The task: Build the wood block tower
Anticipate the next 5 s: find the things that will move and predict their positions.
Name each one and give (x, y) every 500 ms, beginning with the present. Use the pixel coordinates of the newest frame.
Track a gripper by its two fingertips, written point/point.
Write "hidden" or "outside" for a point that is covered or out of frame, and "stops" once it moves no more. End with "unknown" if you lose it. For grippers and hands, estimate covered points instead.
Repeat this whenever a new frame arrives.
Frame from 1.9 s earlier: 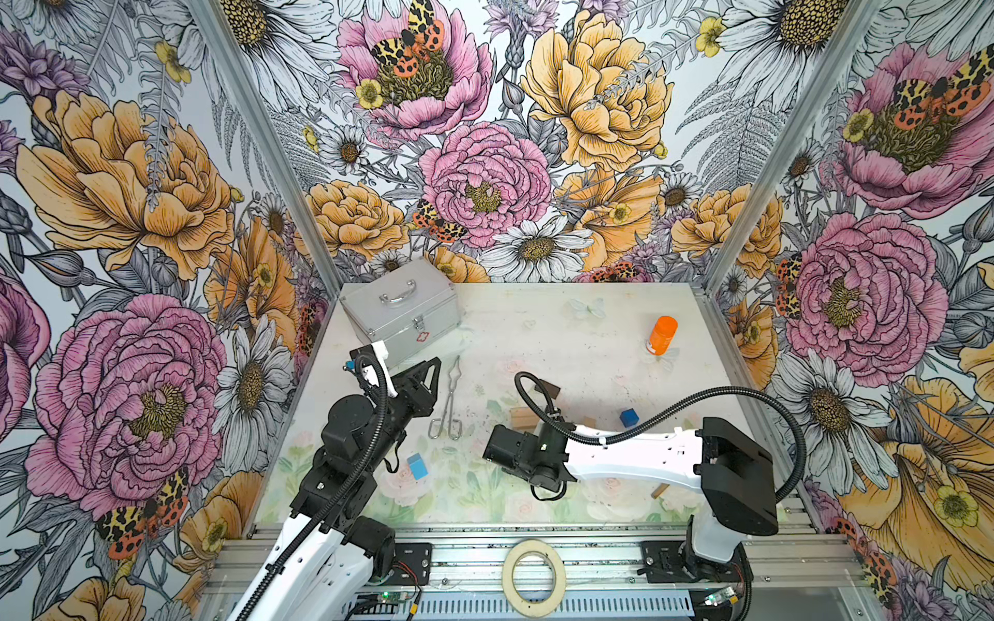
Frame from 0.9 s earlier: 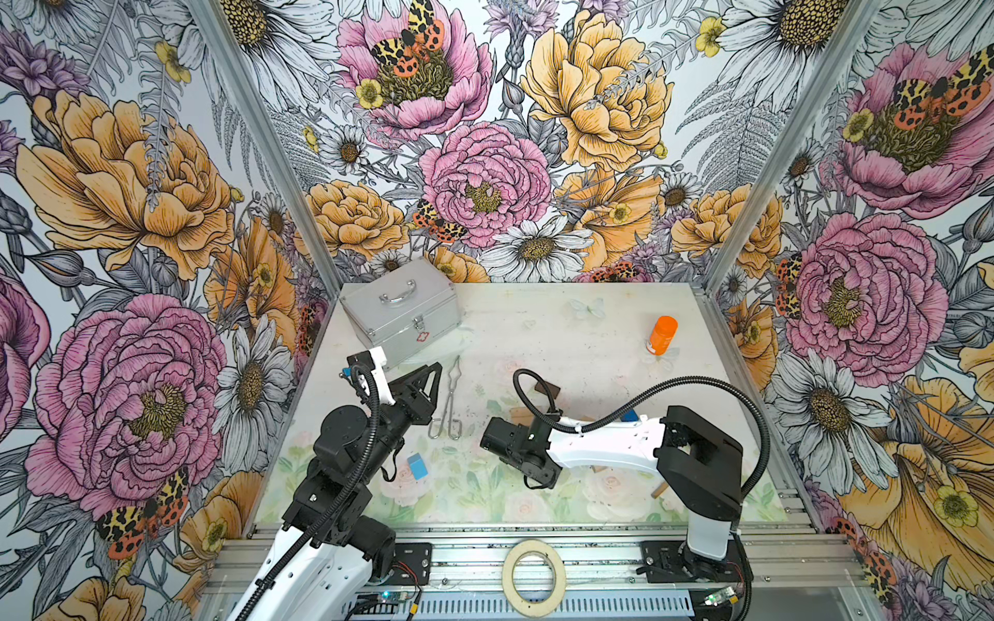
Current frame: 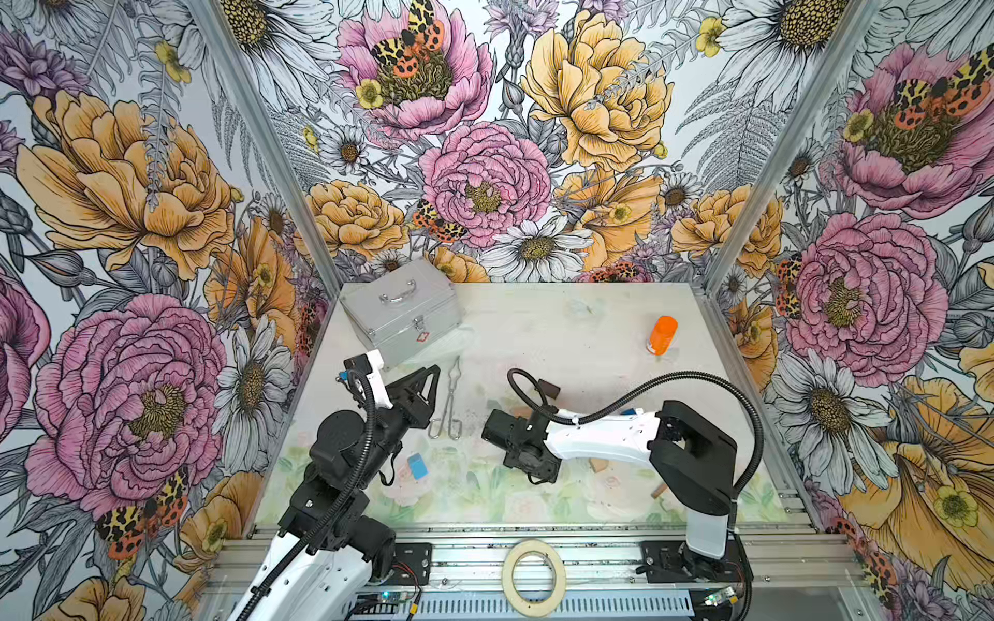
robot's right gripper: (519, 458)/(547, 468) (527, 457)/(555, 463) (531, 458)/(560, 456) (530, 457)/(563, 456) (531, 455)/(563, 463) (536, 451)/(568, 460) (534, 451)/(566, 460) (535, 455)/(565, 463) (538, 456)/(563, 462) (537, 457)/(562, 460) (524, 423)/(550, 425)

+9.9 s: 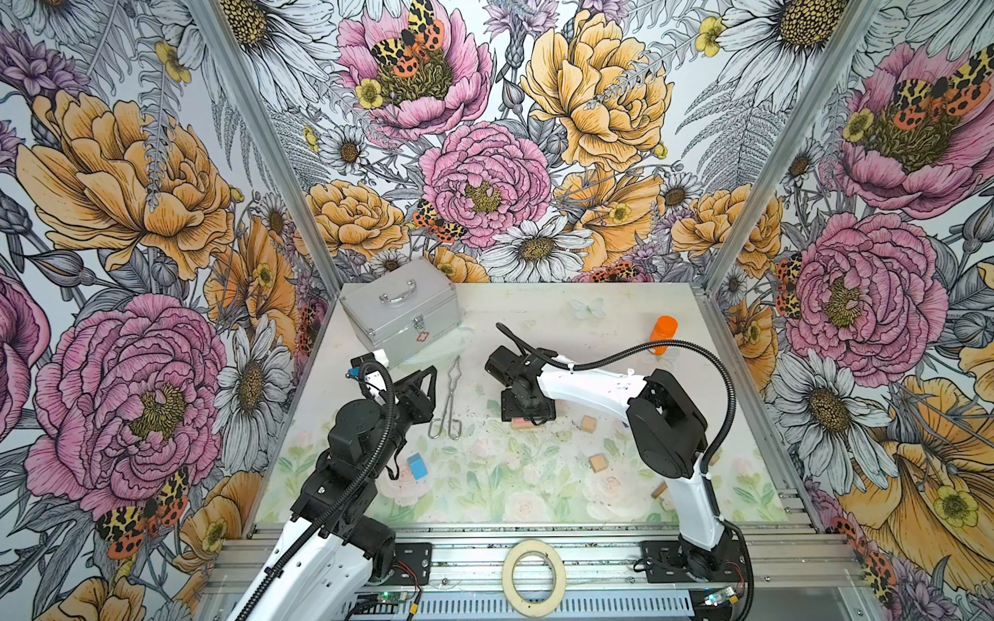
robot's left gripper: (422, 372)/(434, 369) (421, 373)/(434, 370) (425, 393)/(440, 388) (420, 444)/(432, 435) (408, 470)/(420, 459) (403, 473)/(418, 458) (401, 476)/(421, 457) (404, 475)/(422, 458) (409, 475)/(424, 461) (411, 473)/(420, 465) (424, 444)/(434, 438)
robot's right gripper: (513, 414)/(542, 414) (514, 412)/(544, 411) (533, 373)/(567, 372) (558, 372)/(591, 372) (560, 377)/(593, 379) stops

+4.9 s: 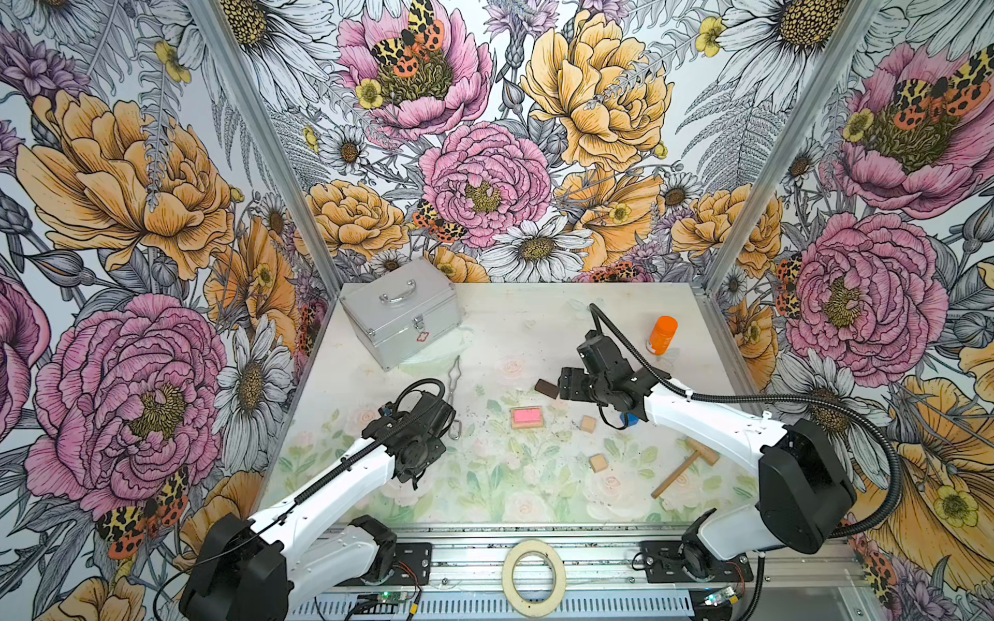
robot's left gripper: (417, 459)/(426, 452) (464, 390)/(475, 388) (504, 372)/(513, 376) (498, 376)/(506, 381) (495, 373)/(511, 384) (492, 343)/(511, 353) (450, 335)/(470, 334) (439, 333)/(460, 329) stops
robot's right gripper: (560, 382)/(591, 384) (579, 375)/(609, 380) (601, 380)/(632, 387) (605, 383)/(637, 390) (605, 383)/(637, 391) (604, 388)/(633, 396) (582, 413)/(609, 418) (575, 420)/(603, 426) stops

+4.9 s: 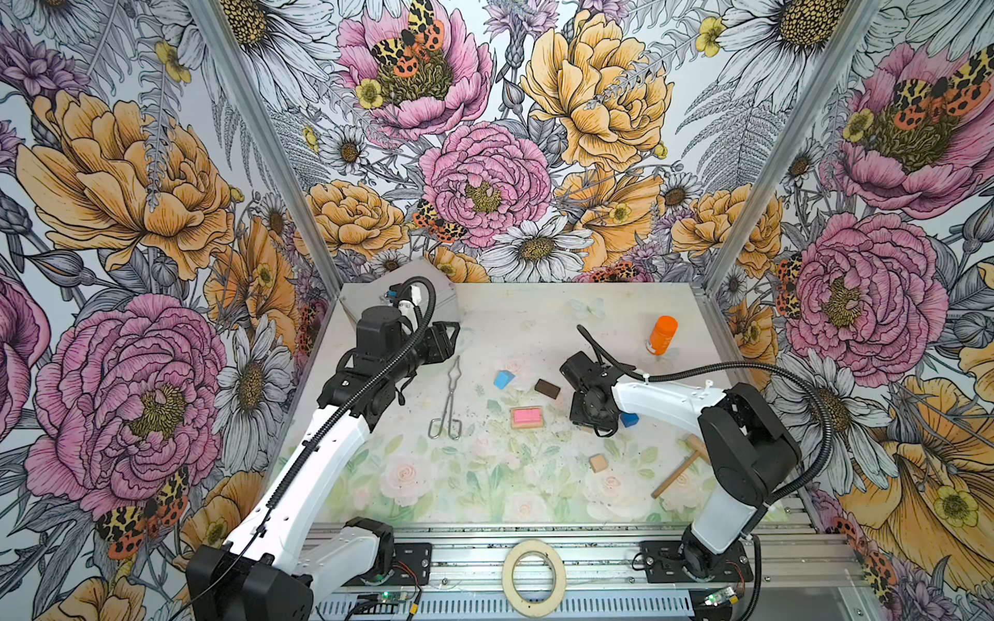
robot's left gripper: (436, 330)/(457, 326) (437, 330)/(458, 326) (437, 330)/(458, 326) (432, 331)/(454, 327) (416, 337)/(439, 331) stops
robot's right gripper: (582, 419)/(596, 422) (581, 419)/(596, 423) (583, 421)/(593, 424) (573, 406)/(584, 408) (538, 391)/(549, 391) (520, 404)/(532, 403) stops

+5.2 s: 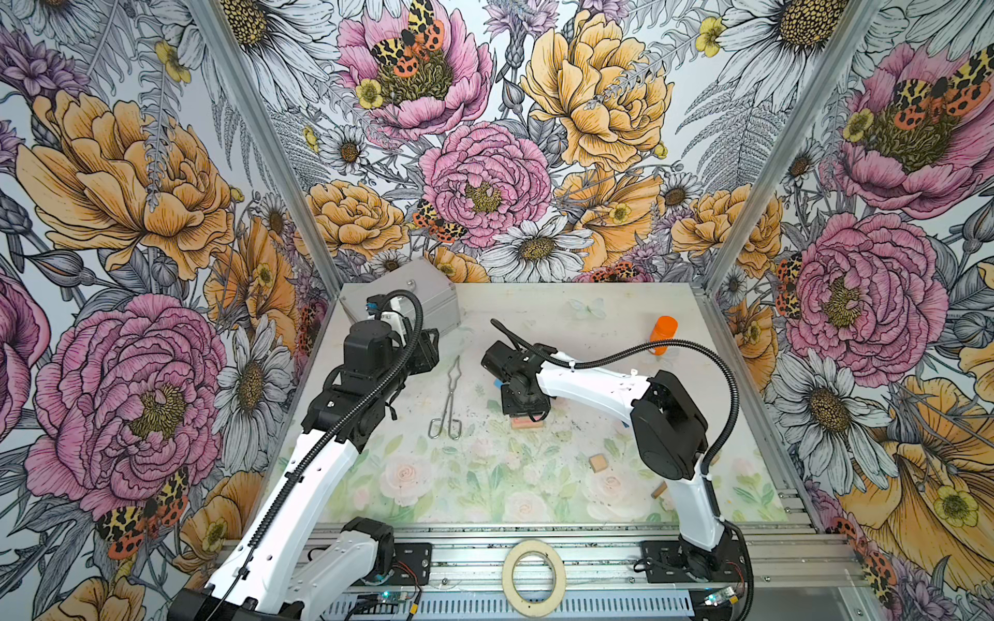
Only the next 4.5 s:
robot's right gripper: (519, 409)/(529, 408) (518, 409)/(529, 408) (518, 409)/(529, 408) (516, 409)/(532, 408) (515, 401)/(538, 400) (578, 400)/(598, 401) (593, 453)/(615, 453) (584, 461)/(607, 459) stops

